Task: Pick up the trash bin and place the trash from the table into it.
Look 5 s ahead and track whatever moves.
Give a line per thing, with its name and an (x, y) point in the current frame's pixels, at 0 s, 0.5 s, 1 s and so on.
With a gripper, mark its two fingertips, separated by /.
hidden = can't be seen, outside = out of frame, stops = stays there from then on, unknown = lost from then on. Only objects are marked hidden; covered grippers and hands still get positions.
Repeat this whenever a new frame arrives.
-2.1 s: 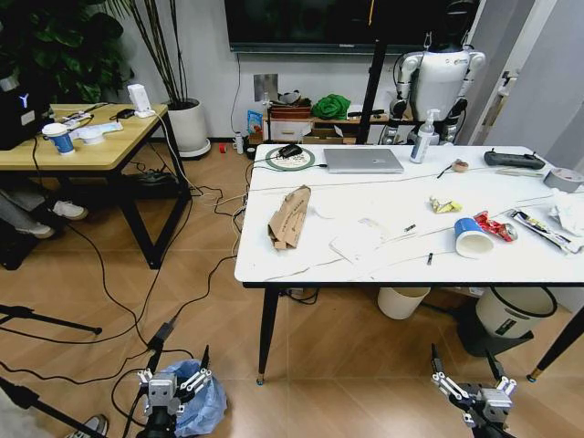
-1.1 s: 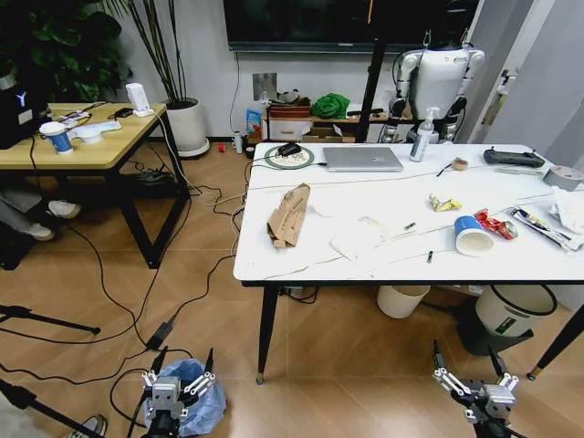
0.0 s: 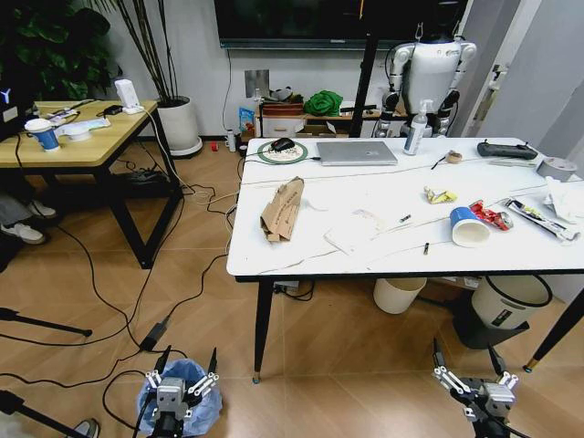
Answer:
trash bin with blue liner: (179, 398) (177, 397) (175, 396) (172, 395) (170, 393) (168, 391) (165, 390) (163, 388) (161, 387) (159, 385) (157, 383)
crumpled brown cardboard box: (282, 211) (280, 206) (278, 202) (277, 196) (277, 188) (276, 182) (276, 174) (276, 167) (275, 159) (275, 150) (275, 143)
robot's left gripper: (172, 349)/(213, 350) (172, 349)/(213, 350) (175, 350)/(215, 352) (174, 351)/(215, 352) (175, 354)/(215, 355) (175, 356)/(214, 357) (169, 358)/(209, 358) (170, 360)/(210, 361) (169, 364)/(209, 364) (168, 367)/(208, 368) (148, 382)/(188, 379)
robot's right gripper: (484, 345)/(439, 343) (485, 349)/(440, 346) (486, 348)/(441, 346) (487, 346)/(442, 343) (486, 345)/(441, 342) (482, 350)/(437, 347) (476, 351)/(432, 349) (475, 351)/(431, 349) (474, 350)/(430, 348) stops

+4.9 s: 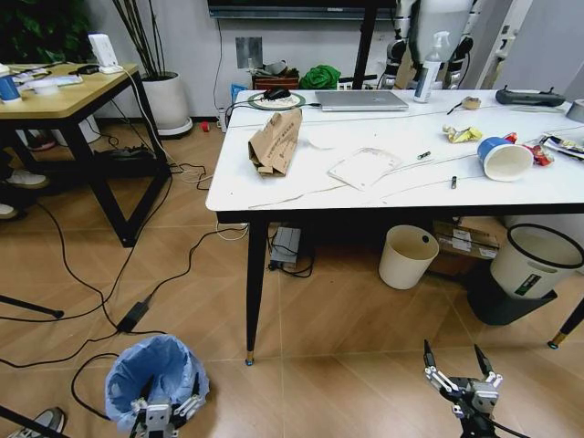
trash bin with blue liner: (157, 383) (157, 383) (157, 383) (159, 385) (165, 389) (171, 393) (184, 390) (209, 378) (237, 378) (265, 380) (264, 383)
robot's left gripper: (158, 376)/(198, 374) (104, 397)/(145, 390) (92, 394)/(131, 385) (97, 398)/(132, 389) (117, 398)/(129, 395) (125, 395)/(126, 395) (141, 384)/(141, 384) (173, 358)/(174, 358) (208, 358)/(208, 358) (225, 356)/(225, 356) (222, 366)/(222, 366)
robot's right gripper: (472, 347)/(430, 345) (470, 350)/(428, 347) (469, 350)/(427, 347) (469, 352)/(427, 349) (470, 349)/(428, 347) (472, 349)/(430, 346) (475, 348)/(432, 346) (483, 351)/(438, 348) (486, 354)/(441, 352) (484, 356)/(438, 354) (484, 360)/(439, 358)

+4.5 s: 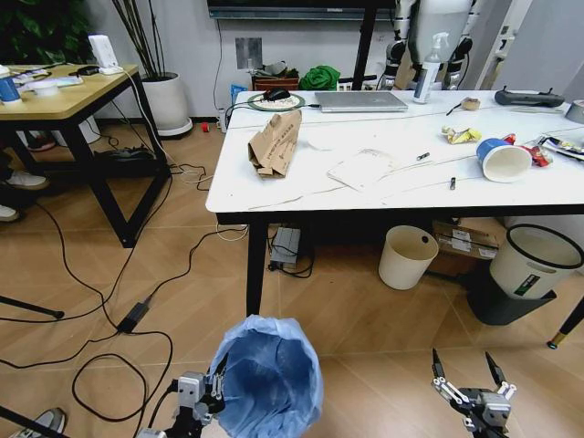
trash bin with blue liner: (265, 380) (264, 383) (264, 387) (266, 391) stops
crumpled brown cardboard box: (275, 143) (275, 143) (275, 143) (275, 145) (275, 156) (275, 165) (275, 172) (276, 180) (276, 187) (276, 193) (276, 199)
robot's left gripper: (225, 356)/(225, 356) (222, 366)/(222, 366) (218, 375)/(218, 375) (223, 375)/(223, 375) (224, 373)/(224, 373) (223, 373)/(223, 373) (223, 377)/(223, 377) stops

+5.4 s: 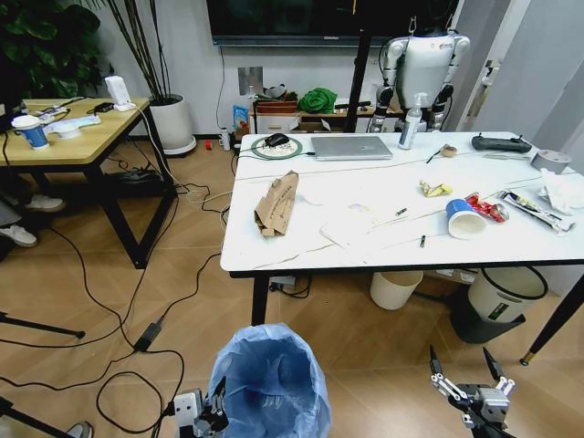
trash bin with blue liner: (270, 391) (270, 391) (270, 391) (270, 391) (269, 391) (266, 389) (255, 383) (246, 380) (235, 380) (230, 384) (225, 388)
crumpled brown cardboard box: (276, 205) (276, 211) (276, 217) (276, 223) (277, 228) stops
robot's left gripper: (223, 380)/(223, 380) (223, 380)/(223, 380) (223, 380)/(223, 380) (222, 380)/(223, 380) (222, 380)/(222, 380) (221, 378)/(221, 378) (210, 370)/(210, 370) (203, 369)/(203, 368) (191, 366)/(191, 366) (185, 363)/(185, 363) (184, 370)/(184, 370)
robot's right gripper: (480, 351)/(435, 350) (480, 350)/(435, 349) (481, 349)/(436, 348) (482, 349)/(436, 348) (483, 348)/(437, 347) (482, 349)/(437, 347) (464, 338)/(420, 338) (436, 293)/(395, 297) (456, 258)/(417, 261) (426, 227)/(391, 236) (376, 214)/(345, 225)

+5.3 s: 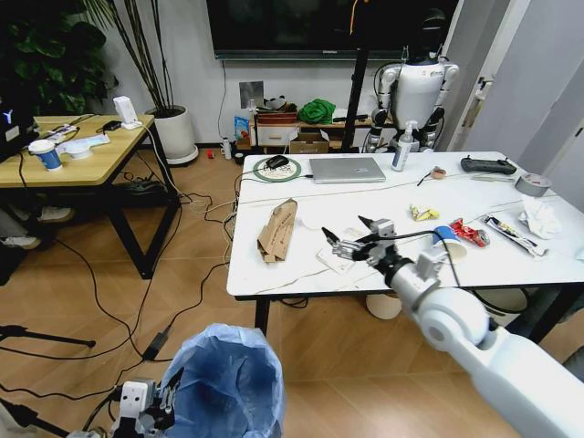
trash bin with blue liner: (223, 391) (221, 386) (216, 382) (210, 381) (209, 377) (209, 375) (227, 370) (243, 376) (253, 368) (267, 363) (279, 365)
crumpled brown cardboard box: (277, 232) (277, 232) (277, 232) (277, 232) (275, 230) (268, 224) (307, 173) (359, 157) (356, 177) (377, 197) (378, 219)
robot's left gripper: (180, 371)/(181, 371) (178, 363)/(178, 363) (176, 360)/(176, 360) (166, 360)/(166, 360) (165, 356)/(165, 356) (166, 355)/(166, 355) (185, 347)/(185, 347) (203, 352)/(204, 352) (213, 342)/(214, 342) (229, 327)/(229, 327) (243, 334)/(243, 334)
robot's right gripper: (357, 219)/(327, 229) (319, 210)/(288, 215) (287, 224)/(256, 227) (279, 228)/(249, 231) (271, 235)/(256, 237) (269, 234)/(269, 234) (321, 185)/(321, 185) (378, 184)/(378, 184) (378, 199)/(378, 199) (408, 236)/(408, 236) (411, 254)/(411, 254)

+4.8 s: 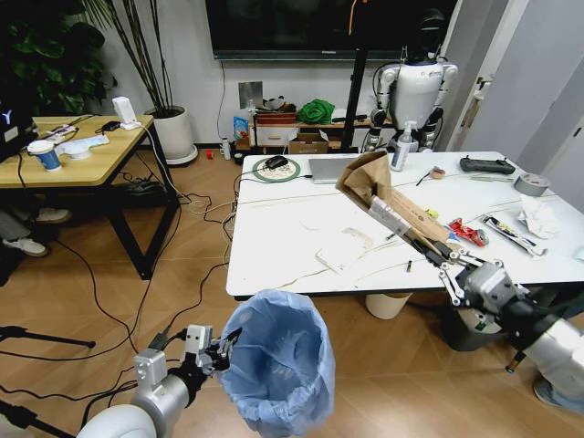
trash bin with blue liner: (276, 363) (284, 368) (289, 371) (287, 370) (287, 361) (287, 344) (289, 348) (287, 347) (277, 353) (266, 360) (263, 357)
crumpled brown cardboard box: (392, 203) (350, 249) (312, 284) (300, 281) (308, 280) (304, 291) (295, 296) (288, 338) (272, 347) (256, 357) (254, 354)
robot's left gripper: (239, 330)/(239, 330) (249, 345)/(249, 345) (247, 337)/(247, 337) (244, 336)/(245, 336) (251, 330)/(252, 330) (249, 312)/(249, 312) (251, 316)/(251, 316) (248, 318)/(248, 318) (237, 319)/(237, 319) (228, 326)/(228, 326) (225, 328)/(225, 328)
robot's right gripper: (421, 244)/(421, 245) (392, 277)/(392, 278) (350, 310)/(350, 311) (336, 300)/(336, 301) (347, 295)/(347, 295) (340, 309)/(340, 310) (331, 299)/(331, 306) (331, 271)/(331, 305) (387, 197)/(353, 221) (387, 230)/(358, 232) (379, 260)/(351, 258)

